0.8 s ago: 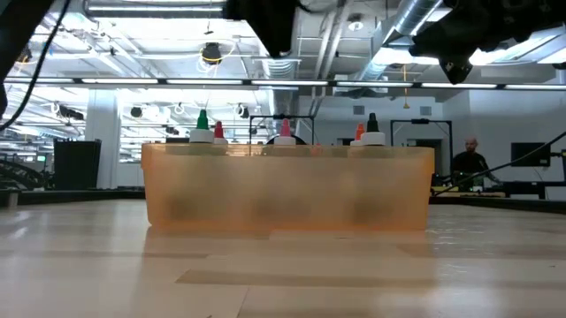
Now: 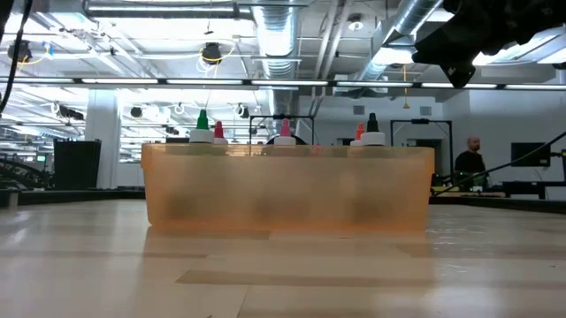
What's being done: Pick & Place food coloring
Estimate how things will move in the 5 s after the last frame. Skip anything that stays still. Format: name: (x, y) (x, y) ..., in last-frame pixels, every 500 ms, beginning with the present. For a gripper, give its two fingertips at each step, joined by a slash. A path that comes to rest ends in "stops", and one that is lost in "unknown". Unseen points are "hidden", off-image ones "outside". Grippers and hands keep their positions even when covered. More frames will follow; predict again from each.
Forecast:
robot's left gripper: outside (260, 40)/(266, 34) (209, 60)/(213, 54) (168, 60)/(172, 52) (151, 65)/(154, 57) (154, 67)/(157, 59) (139, 67)/(141, 58) (140, 91)/(141, 83) (136, 103)/(138, 97) (133, 110)/(134, 104) (124, 93)/(117, 84)
robot's right gripper: (414, 52)/(411, 58) (432, 35)/(427, 44) (424, 33)/(419, 42) outside/(424, 5) outside outside (488, 15)/(478, 24) (489, 10)/(479, 19) (497, 20)/(486, 27) (498, 32)/(487, 37) (515, 42)/(501, 47)

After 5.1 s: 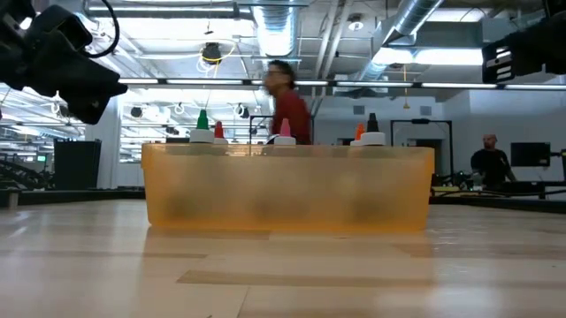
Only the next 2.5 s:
robot's right gripper: (524, 36)/(509, 41) (479, 53)/(470, 58) stops

